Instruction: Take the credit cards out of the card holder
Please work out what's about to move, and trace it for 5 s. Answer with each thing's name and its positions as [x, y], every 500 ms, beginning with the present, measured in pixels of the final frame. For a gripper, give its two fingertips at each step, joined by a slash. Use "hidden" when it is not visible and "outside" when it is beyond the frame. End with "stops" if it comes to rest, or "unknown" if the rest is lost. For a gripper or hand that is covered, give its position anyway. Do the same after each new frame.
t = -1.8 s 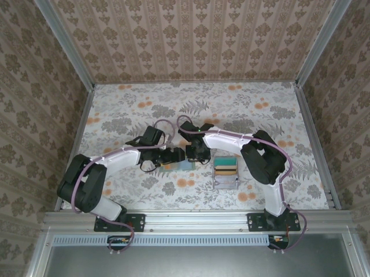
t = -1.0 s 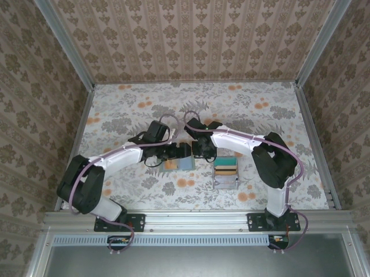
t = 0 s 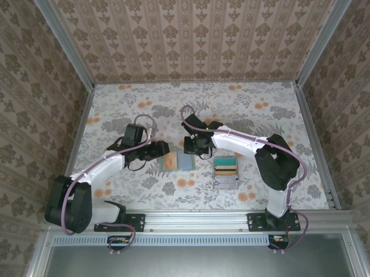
robot's left gripper: [161, 153]/[169, 150] [161, 160]/[161, 160] [162, 163]/[163, 163] stops
robot's right gripper: [188, 151]/[192, 152] [175, 153]/[177, 153] [176, 158]/[179, 158] [176, 160]/[179, 161] [176, 160]/[178, 161] [177, 160]/[179, 161] [178, 160]/[180, 161] [177, 159]/[181, 161] [178, 159]/[181, 160] [177, 160]/[180, 161] [178, 160]/[178, 161]

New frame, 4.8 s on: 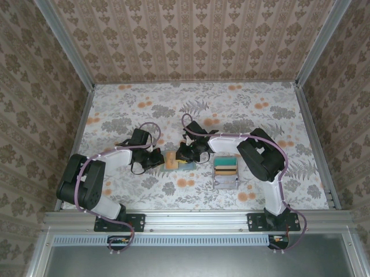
orange credit card: [172, 160] [174, 160] [175, 160] [178, 159] [182, 159] [187, 158] [193, 147] [210, 152] [217, 160] [221, 168] [223, 172]
robot's left gripper: [163, 163]/[163, 163] [163, 163]/[163, 163] [163, 163]/[163, 163] [163, 163]/[163, 163] [163, 163]/[163, 163] [163, 163]/[163, 163] [161, 163]/[161, 162] [150, 143]/[166, 138] [141, 138]/[158, 133] [139, 140]/[156, 134] [138, 142]/[155, 136]
robot's right gripper: [177, 160]/[178, 161] [180, 160]/[180, 160] [181, 158]/[185, 159] [180, 158]/[183, 160] [180, 159]/[181, 160] [190, 158]/[191, 158] [196, 148]/[196, 149] [213, 147]/[213, 147] [224, 165]/[225, 164] [229, 170]/[229, 169] [225, 170]/[225, 169]

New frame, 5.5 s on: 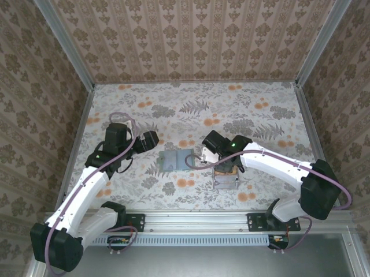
robot's left gripper: [138, 143]/[155, 137] [140, 148]/[157, 142] [147, 154]/[160, 149] [158, 159]/[165, 156] [163, 163]/[169, 161] [166, 165]/[172, 163] [168, 163]/[176, 161] [171, 158]/[181, 155] [180, 157]/[185, 156] [163, 159]/[164, 158] [163, 162]/[163, 162]
robot's right gripper: [222, 163]/[223, 160] [196, 143]/[196, 143] [193, 153]/[193, 153] [194, 158]/[195, 158] [195, 160]/[195, 160] [194, 160]/[195, 160] [194, 160]/[195, 160] [194, 160]/[195, 160] [195, 157]/[196, 157] [182, 152]/[183, 152] [176, 158]/[177, 158]

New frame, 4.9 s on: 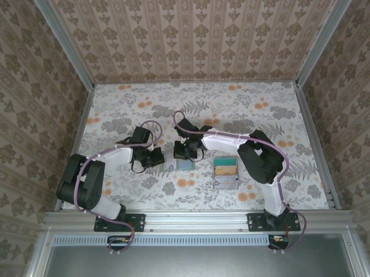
white patterned credit card: [169, 161] [170, 161] [170, 160] [170, 160] [170, 160] [171, 160] [173, 160] [175, 160] [184, 156] [194, 153] [203, 149]
robot's right gripper: [177, 157]/[177, 157] [176, 159]/[177, 160] [175, 160]/[177, 161] [177, 160]/[179, 161] [175, 160]/[177, 161] [177, 160]/[177, 161] [183, 159]/[183, 159] [179, 158]/[182, 159] [181, 158]/[181, 159] [193, 156]/[194, 156] [204, 145]/[204, 145]

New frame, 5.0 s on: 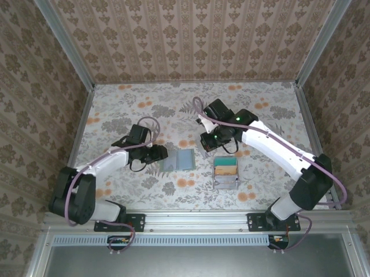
white patterned credit card: [203, 149] [216, 167] [223, 177] stops
robot's left gripper: [159, 158]/[166, 156] [151, 148]/[165, 143] [147, 152]/[162, 147] [147, 153]/[162, 147] [146, 153]/[161, 147] [146, 153]/[161, 147] [147, 155]/[162, 150] [154, 161]/[165, 157] [160, 163]/[168, 159] [163, 163]/[170, 160] [167, 163]/[175, 160]
robot's right gripper: [204, 145]/[204, 145] [222, 166]/[222, 165] [228, 175]/[228, 174] [223, 177]/[223, 176] [223, 180]/[223, 174] [213, 155]/[213, 154] [198, 141]/[199, 141] [193, 156]/[193, 156] [193, 160]/[194, 160] stops

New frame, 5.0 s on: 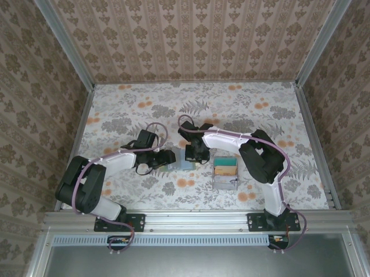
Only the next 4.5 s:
robot's left gripper: [167, 163]/[175, 160] [167, 161]/[181, 157] [165, 157]/[178, 153] [162, 160]/[163, 160] stops
robot's right gripper: [194, 161]/[195, 161] [194, 161]/[195, 161] [193, 156]/[194, 156] [176, 152]/[179, 152] [177, 158]/[179, 159] [174, 158]/[177, 159] [175, 159]/[178, 160] stops

